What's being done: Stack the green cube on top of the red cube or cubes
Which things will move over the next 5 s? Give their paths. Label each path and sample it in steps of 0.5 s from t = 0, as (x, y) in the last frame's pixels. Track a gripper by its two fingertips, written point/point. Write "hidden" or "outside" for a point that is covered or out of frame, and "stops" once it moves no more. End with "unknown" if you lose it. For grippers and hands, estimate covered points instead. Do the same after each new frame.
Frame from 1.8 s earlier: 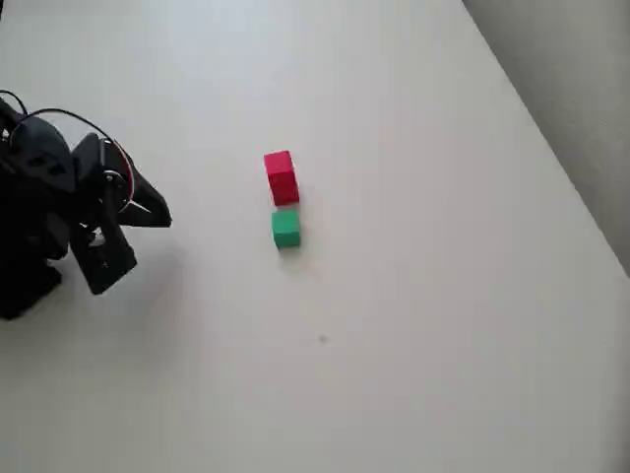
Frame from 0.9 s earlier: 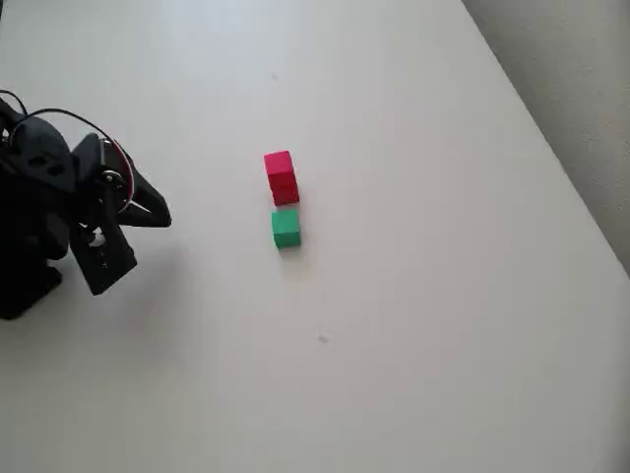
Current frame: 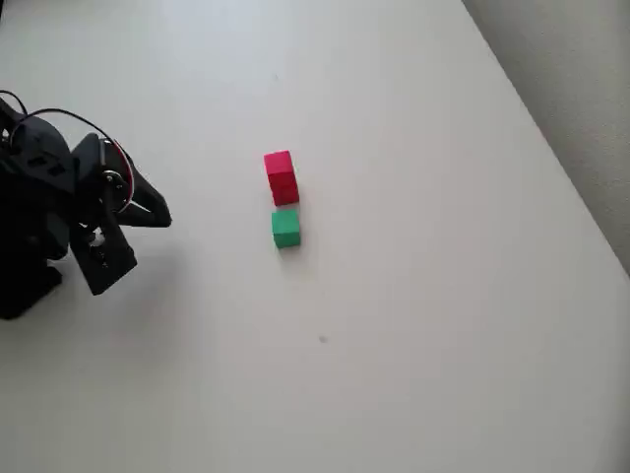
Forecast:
green cube: (285, 229) (285, 229) (285, 229) (285, 229) (285, 229) (283, 221) (279, 209) (275, 197) (269, 169) (264, 134) (273, 145)
black robot gripper: (171, 220)/(169, 225) (171, 219)/(169, 224) (195, 203)/(186, 215) (236, 175)/(205, 205) (281, 199)/(240, 220) (297, 206)/(255, 221) (294, 200)/(257, 213) (291, 194)/(258, 204) (286, 169)/(255, 178) (281, 134)/(250, 144) (288, 144)/(259, 155)

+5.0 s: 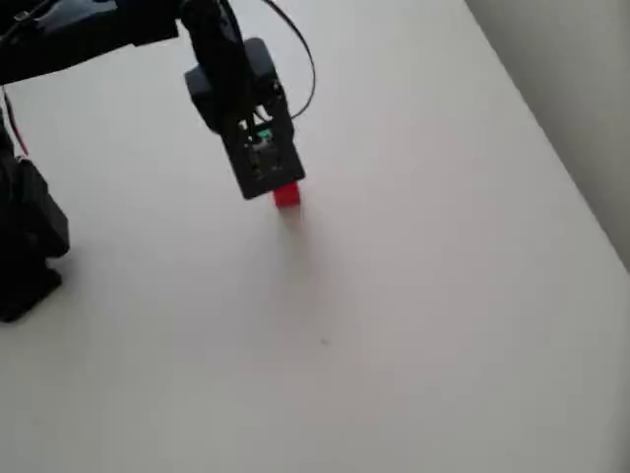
black robot gripper: (288, 144)/(259, 155) (290, 147)/(261, 158) (293, 150)/(262, 160) (299, 149)/(263, 161) (307, 146)/(263, 160) (296, 125)/(246, 146) (209, 43)/(188, 77) (147, 35)/(136, 65) (145, 120)/(140, 133) (161, 188)/(160, 193) (168, 219)/(167, 225)

